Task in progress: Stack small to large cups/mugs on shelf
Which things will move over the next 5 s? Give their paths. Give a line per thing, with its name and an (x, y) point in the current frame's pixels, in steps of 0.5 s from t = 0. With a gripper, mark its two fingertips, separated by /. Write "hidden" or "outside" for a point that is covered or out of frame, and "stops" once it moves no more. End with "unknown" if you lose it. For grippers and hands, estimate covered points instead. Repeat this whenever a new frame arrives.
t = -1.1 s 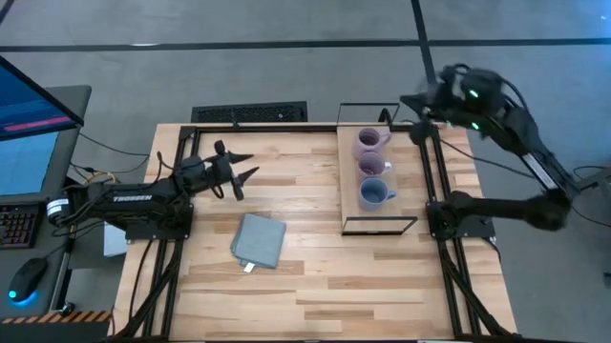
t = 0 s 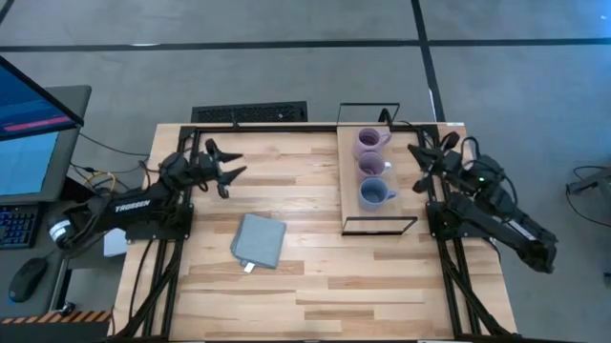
robot's left gripper: (245, 156)/(248, 167) (235, 151)/(237, 163) (229, 159)/(232, 170) stops
robot's right gripper: (409, 146)/(409, 146) (400, 153)/(400, 152) (397, 156)/(398, 155) (395, 159)/(395, 158) (394, 158)/(395, 157) (394, 154)/(395, 153) stops

